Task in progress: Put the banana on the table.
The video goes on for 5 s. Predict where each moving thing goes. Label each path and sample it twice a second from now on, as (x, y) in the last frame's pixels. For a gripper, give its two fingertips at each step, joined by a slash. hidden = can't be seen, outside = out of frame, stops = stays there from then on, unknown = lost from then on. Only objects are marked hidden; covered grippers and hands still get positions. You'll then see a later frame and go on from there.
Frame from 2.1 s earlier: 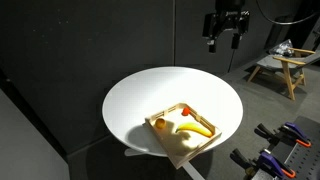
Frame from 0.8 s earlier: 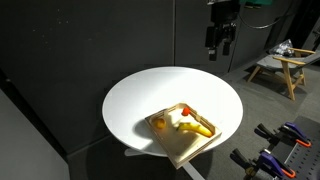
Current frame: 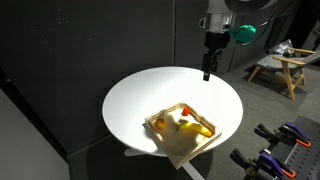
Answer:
gripper: (215, 72)/(207, 81) (215, 83)/(209, 92) (215, 92)/(209, 102) (215, 93)/(209, 103) (215, 94)/(210, 105) (211, 101)/(207, 112) (206, 108)/(205, 120) (203, 112)/(204, 124) (200, 113)/(201, 126) (197, 115)/(199, 128) (198, 118)/(200, 131)

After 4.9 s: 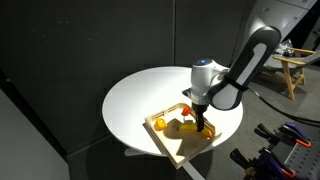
yellow banana: (195, 129) (195, 129) (195, 129) (195, 127) (195, 120) (197, 114) (211, 107) (225, 100) (237, 95) (241, 92) (237, 92)
gripper: (198, 118)/(200, 130) (198, 119)/(200, 132) (195, 119)/(197, 132) (193, 123)/(195, 132) (192, 120)/(193, 126) (194, 108)/(194, 114) (202, 101)/(201, 106) (221, 95)/(220, 100) (237, 92)/(235, 96) (242, 88)/(238, 92) (237, 90)/(232, 93)

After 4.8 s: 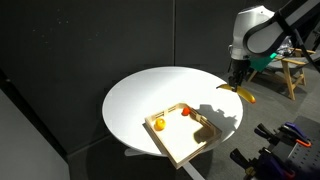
yellow banana: (238, 91) (234, 94) (232, 96) (231, 98) (231, 101) (235, 105) (241, 107) hidden hidden hidden hidden
gripper: (239, 88)/(235, 92) (235, 92)/(231, 95) (233, 93)/(229, 95) (231, 95)/(227, 98) (231, 98)/(227, 101) (232, 101)/(228, 104) (235, 99)/(226, 105) (235, 98)/(226, 104) (237, 93)/(229, 101) (239, 90)/(233, 99) (239, 85)/(232, 94)

